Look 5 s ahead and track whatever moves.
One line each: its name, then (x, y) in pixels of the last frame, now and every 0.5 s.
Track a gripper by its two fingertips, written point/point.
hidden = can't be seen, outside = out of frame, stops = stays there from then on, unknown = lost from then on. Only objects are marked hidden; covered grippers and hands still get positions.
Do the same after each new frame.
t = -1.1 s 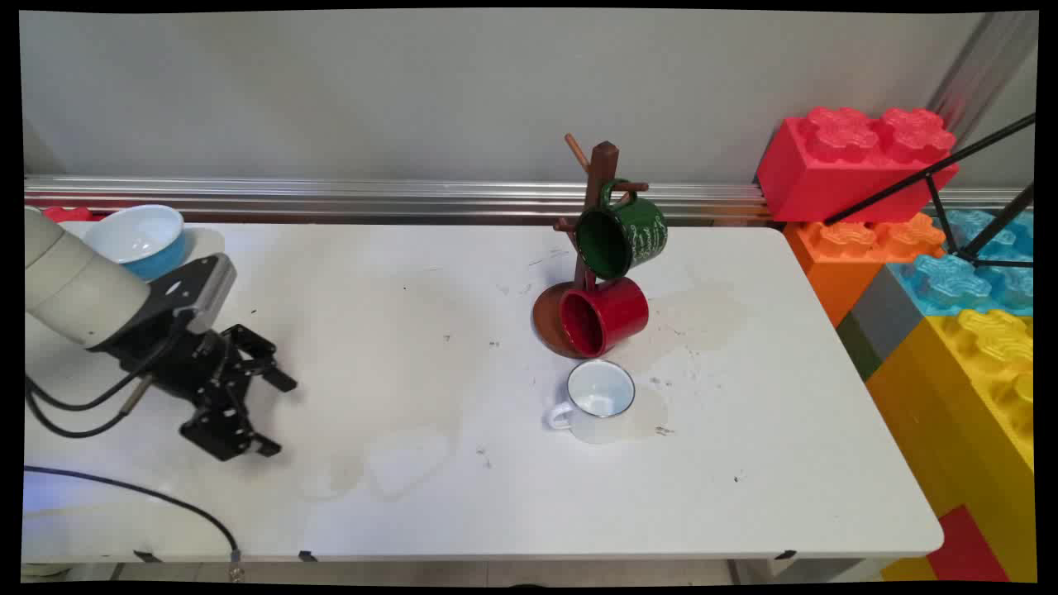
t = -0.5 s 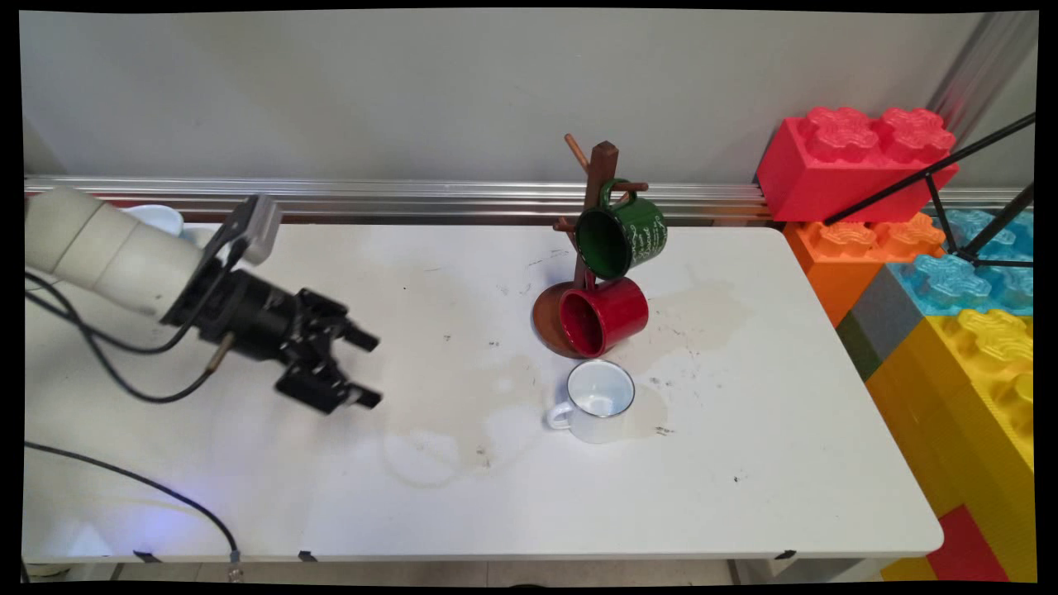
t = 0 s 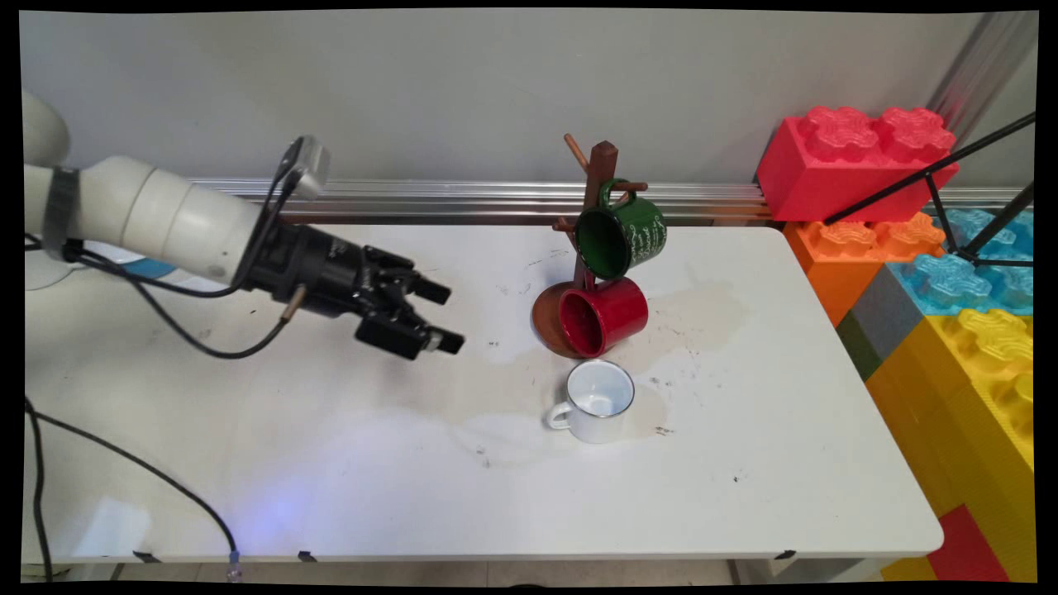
green mug with white lettering: (622, 235) (622, 235) (622, 235) (622, 235) (622, 235) (622, 235) (622, 235) (622, 235) (633, 231) (648, 226) (662, 239)
black two-finger gripper: (461, 345)/(448, 296) (522, 318)/(498, 273) (584, 297)/(546, 258) (618, 284)/(574, 247) (640, 266)/(595, 235) (662, 256)/(617, 228) (674, 251)/(625, 225) (654, 246)/(639, 236) (660, 242)/(651, 236) (672, 239)/(664, 232) (684, 254)/(675, 247)

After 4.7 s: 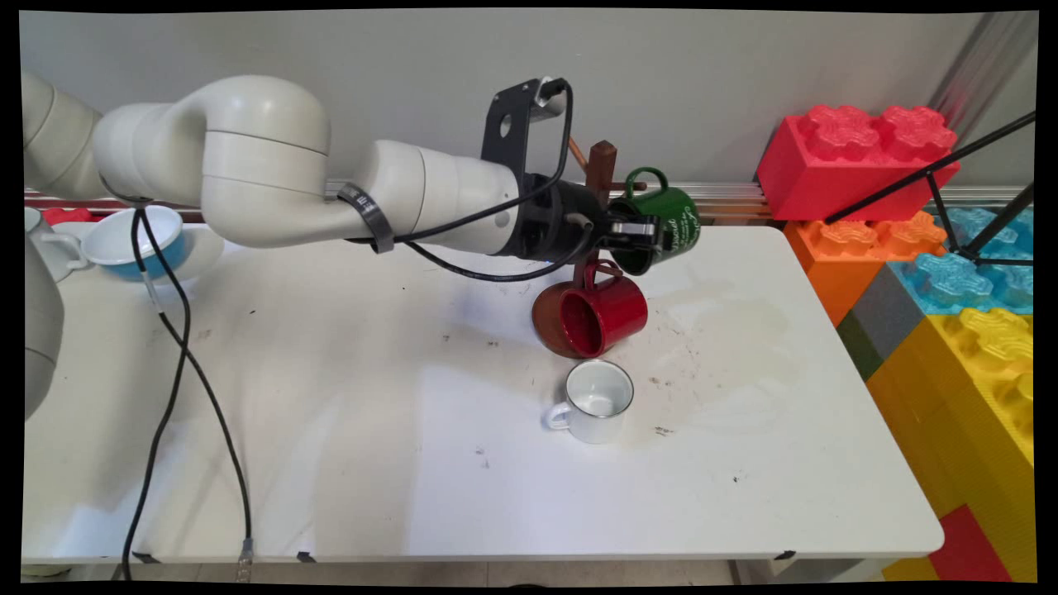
green mug with white lettering: (653, 225) (667, 246) (681, 267) (670, 283) (646, 298) (619, 314) (570, 321) (505, 327) (445, 329) (420, 329) (422, 338)
black two-finger gripper: (676, 238)/(668, 231) (687, 262)/(678, 255) (698, 286)/(689, 278) (683, 307)/(674, 297) (653, 326)/(646, 316) (622, 345)/(618, 334) (569, 354)/(567, 341) (495, 359)/(497, 346) (429, 359)/(433, 347) (409, 358)/(412, 346) (415, 365)/(417, 354)

